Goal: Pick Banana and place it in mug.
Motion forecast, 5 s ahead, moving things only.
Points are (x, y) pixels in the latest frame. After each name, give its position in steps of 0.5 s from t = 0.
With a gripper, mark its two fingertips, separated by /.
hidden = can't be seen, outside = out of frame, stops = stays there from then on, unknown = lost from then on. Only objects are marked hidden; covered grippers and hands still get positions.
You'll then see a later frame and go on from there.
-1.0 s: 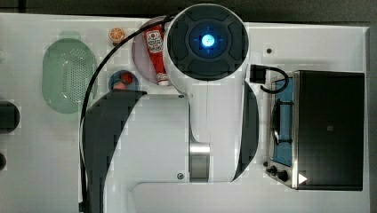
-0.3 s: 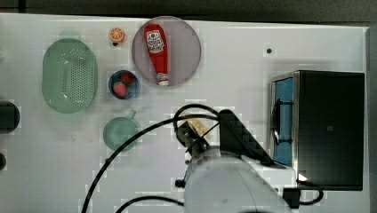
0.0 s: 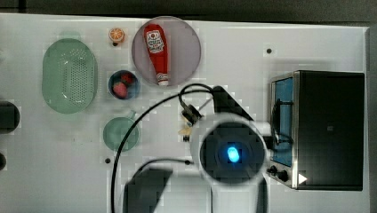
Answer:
yellow peeled banana: (194, 126) hidden hidden hidden hidden hidden hidden hidden (112, 162) (102, 159) hidden
gripper: (222, 147)/(197, 120) (211, 140)/(189, 124) (208, 135)/(186, 123) (206, 135)/(187, 125) (195, 129)/(184, 124) (203, 131)/(192, 125) (216, 133)/(202, 124) (190, 142)/(174, 133) (115, 156)/(104, 148) (100, 154)/(91, 146) (125, 148)/(112, 130)

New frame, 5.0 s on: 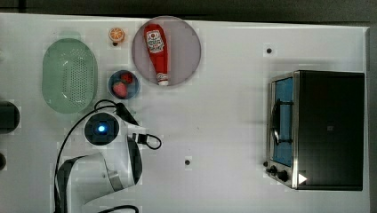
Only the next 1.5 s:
gripper: (126, 148)/(113, 129) (130, 143)/(114, 121) (153, 129)/(134, 96) (251, 134)/(232, 89)

